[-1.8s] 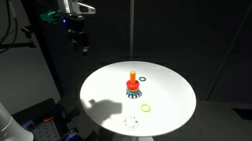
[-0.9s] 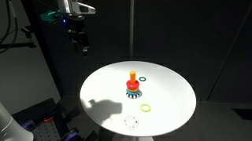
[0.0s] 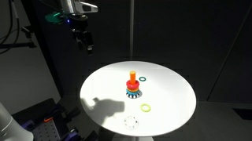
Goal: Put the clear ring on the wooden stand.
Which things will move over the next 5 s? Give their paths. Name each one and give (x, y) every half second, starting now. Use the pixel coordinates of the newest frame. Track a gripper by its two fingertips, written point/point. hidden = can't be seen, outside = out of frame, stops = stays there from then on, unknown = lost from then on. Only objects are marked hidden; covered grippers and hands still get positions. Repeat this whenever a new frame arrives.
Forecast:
gripper: (89, 55)/(82, 51) (97, 61)/(90, 56) (106, 68)/(99, 61) (116, 79)/(108, 70) (117, 82)/(109, 73) (120, 89)/(113, 78) (126, 103)/(119, 91) (130, 113)/(123, 101) (132, 118)/(125, 107) (135, 121)/(127, 109) (136, 123)/(129, 112)

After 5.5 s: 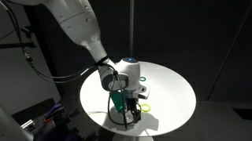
gripper: (135, 122)/(129, 111) (136, 123)/(130, 111) (136, 123)/(130, 111) (137, 122)/(131, 110) (136, 124)/(130, 112) (135, 125)/(130, 113) (135, 126)/(129, 113) (135, 127)/(129, 114) (135, 129)/(129, 116) (134, 131)/(128, 117) (133, 132)/(128, 118)

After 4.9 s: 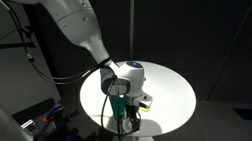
clear ring: (130, 124) (130, 124) (130, 124) (130, 123) (131, 122) (132, 114) (134, 101) (135, 90) (136, 81) (137, 72) (135, 71)
gripper: (133, 132)/(128, 118) (133, 132)/(128, 118) (134, 132)/(128, 118) (133, 132)/(129, 119) (135, 129)/(130, 117) (135, 121)/(130, 109) (135, 108)/(129, 98) (138, 93)/(131, 84) (139, 81)/(132, 74) (139, 77)/(131, 70) (139, 76)/(131, 70)

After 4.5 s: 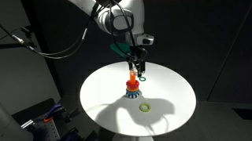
clear ring: (137, 72) (135, 71) (134, 70) (132, 71) (132, 72) (133, 72) (133, 76) (134, 77) (134, 81) stops
gripper: (139, 77)/(131, 71) (139, 76)/(131, 70) (138, 76)/(131, 70) (135, 76)/(128, 71) (136, 77)/(129, 72) (136, 77)/(129, 72) (136, 80)/(129, 75) (136, 80)/(129, 74) (135, 78)/(128, 73) (131, 73)/(124, 68) (128, 66)/(120, 61)

